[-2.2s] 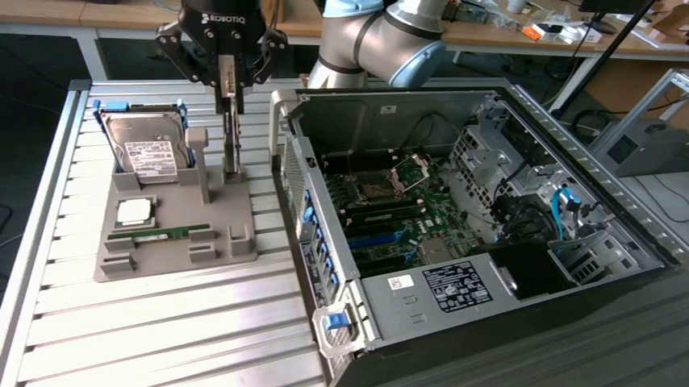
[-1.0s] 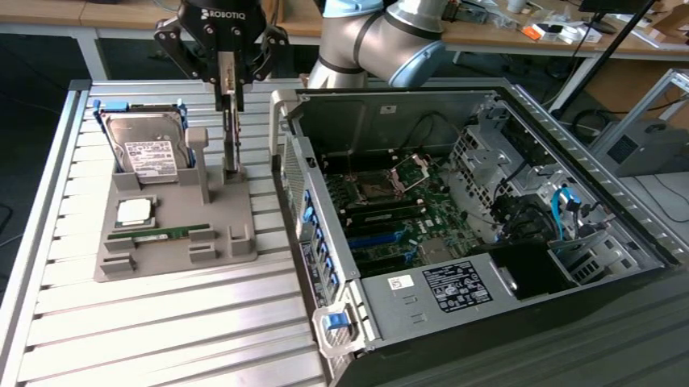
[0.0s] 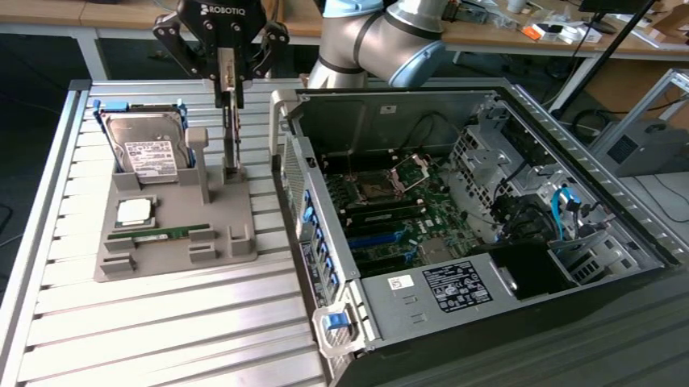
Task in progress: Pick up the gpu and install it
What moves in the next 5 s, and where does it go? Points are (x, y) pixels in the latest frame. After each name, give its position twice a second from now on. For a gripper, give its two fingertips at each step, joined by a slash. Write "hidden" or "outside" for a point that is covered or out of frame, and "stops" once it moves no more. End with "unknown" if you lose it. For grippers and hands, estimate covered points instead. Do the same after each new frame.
graphics card: (230, 117) (230, 116) (230, 114) (230, 113) (230, 112) (230, 111) (230, 109) (230, 108) stops

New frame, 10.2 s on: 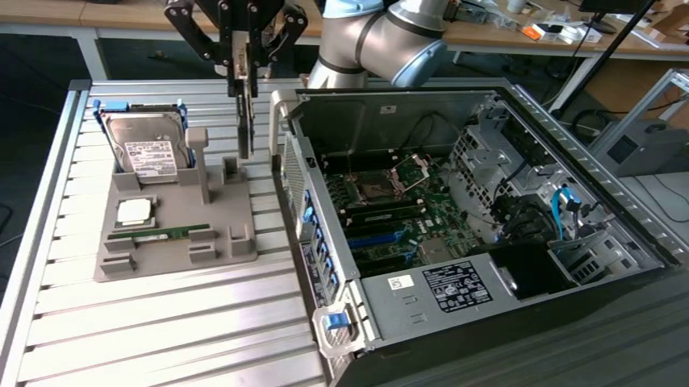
graphics card: (244, 105) (250, 105) (255, 105) (261, 105) (266, 105) (271, 105) (277, 105) (281, 105) (285, 105) (289, 105) (293, 104)
black Robotiq gripper: (233, 97)/(254, 97) (238, 97)/(259, 97) (243, 97)/(265, 97) (249, 97)/(270, 97) (253, 97)/(275, 97) (258, 97)/(280, 97) (264, 97)/(285, 97) (268, 97)/(289, 97) (272, 96)/(293, 96) (276, 96)/(297, 96) (281, 96)/(301, 96)

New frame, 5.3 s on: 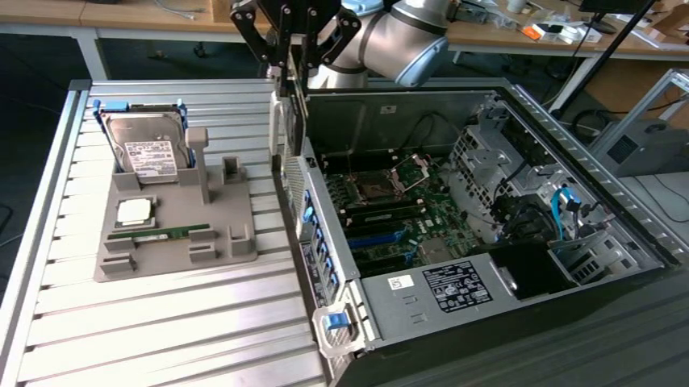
graphics card: (295, 104) (299, 104) (305, 104) (310, 105) (315, 106) (321, 106) (326, 106) (331, 106) (336, 106) (341, 106) (347, 106)
black Robotiq gripper: (283, 96)/(304, 96) (288, 96)/(308, 96) (294, 97)/(313, 97) (299, 97)/(319, 97) (305, 97)/(324, 97) (310, 97)/(329, 97) (315, 98)/(334, 98) (320, 98)/(339, 98) (325, 98)/(344, 98) (331, 98)/(349, 98) (337, 98)/(354, 98)

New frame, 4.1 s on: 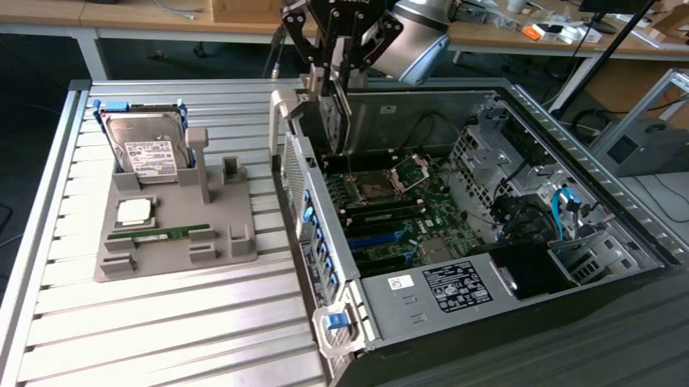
graphics card: (337, 106) (342, 106) (349, 106) (361, 106) (372, 106) (379, 106) (383, 108) (387, 109) (389, 111) stops
black Robotiq gripper: (326, 98)/(344, 98) (332, 98)/(350, 98) (339, 98)/(357, 98) (351, 97)/(369, 98) (363, 97)/(381, 98) (371, 98)/(388, 99) (375, 99)/(391, 100) (378, 100)/(394, 101) (380, 102)/(396, 103) stops

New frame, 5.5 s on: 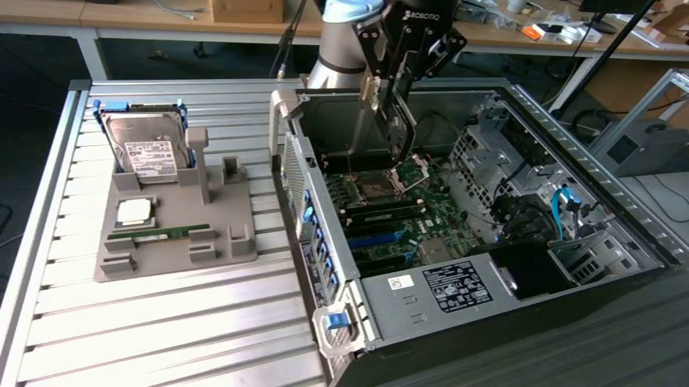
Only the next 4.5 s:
graphics card: (396, 115) (401, 116) (405, 117) (408, 117) (411, 117) (414, 118) (417, 118) (420, 119) stops
black Robotiq gripper: (388, 106)/(404, 108) (392, 107)/(408, 108) (396, 108)/(412, 109) (399, 109)/(416, 110) (402, 109)/(419, 110) (406, 110)/(422, 111) (409, 111)/(425, 112) (411, 112)/(427, 113) stops

